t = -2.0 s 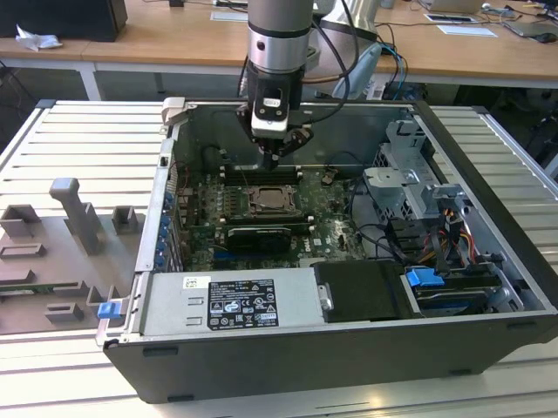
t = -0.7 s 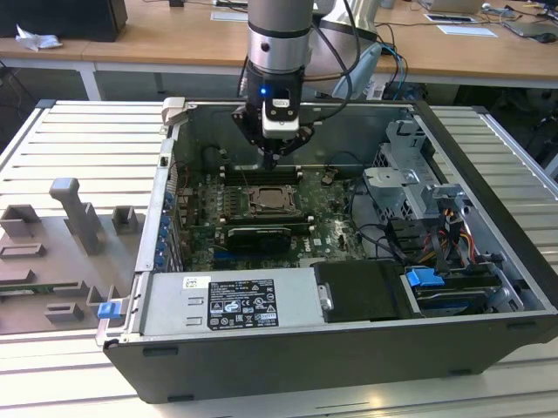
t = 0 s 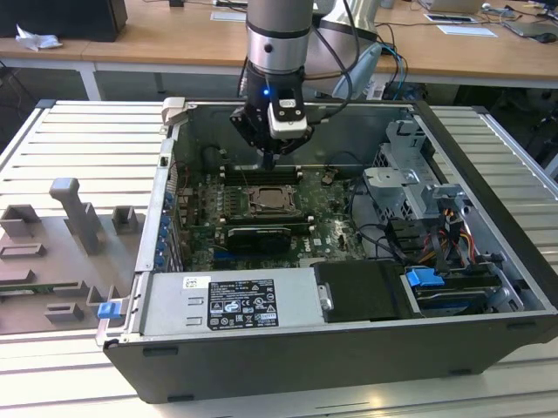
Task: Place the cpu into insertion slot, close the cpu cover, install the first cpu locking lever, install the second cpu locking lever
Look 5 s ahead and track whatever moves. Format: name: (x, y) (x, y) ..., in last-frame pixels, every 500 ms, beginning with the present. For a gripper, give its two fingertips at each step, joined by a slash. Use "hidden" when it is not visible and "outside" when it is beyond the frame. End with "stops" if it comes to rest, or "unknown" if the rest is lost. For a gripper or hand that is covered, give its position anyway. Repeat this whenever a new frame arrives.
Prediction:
gripper: (270, 170)/(269, 170) (269, 170)/(269, 170) (269, 170)/(269, 170) (269, 170)/(268, 170) (268, 171)/(268, 171) (268, 171)/(268, 171) (268, 171)/(268, 171) (262, 171)/(262, 171) (253, 171)/(253, 171) (243, 172)/(242, 172) (234, 173)/(234, 173)

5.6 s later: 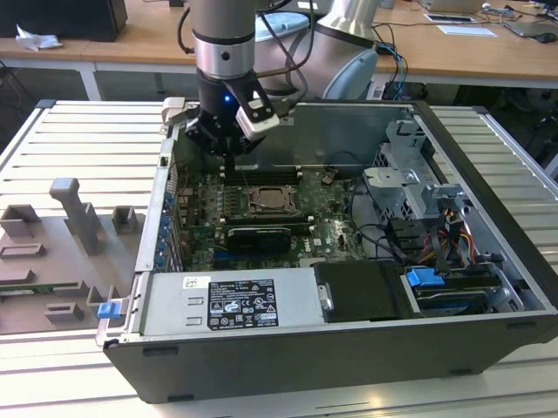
metal CPU locking lever: (244, 177) (245, 177) (245, 176) (246, 176) (246, 176) (247, 175) (250, 175) (254, 176) (259, 177) (264, 178) (267, 179)
gripper: (231, 173)/(230, 173) (231, 169)/(230, 169) (231, 168)/(230, 168) (234, 167)/(234, 167) (237, 168)/(237, 168) (240, 169)/(239, 169) (242, 169)/(241, 169) (244, 170)/(244, 170) (251, 171)/(251, 171) (260, 172)/(260, 172) (262, 171)/(262, 171)

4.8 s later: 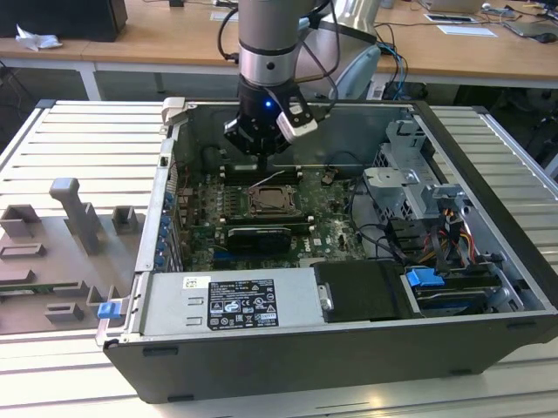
gripper: (262, 171)/(262, 171) (263, 172)/(262, 172) (264, 174)/(264, 174) (267, 174)/(267, 174) (271, 175)/(271, 175) (274, 176)/(274, 176) (277, 178)/(276, 178) (278, 180)/(277, 181) stops

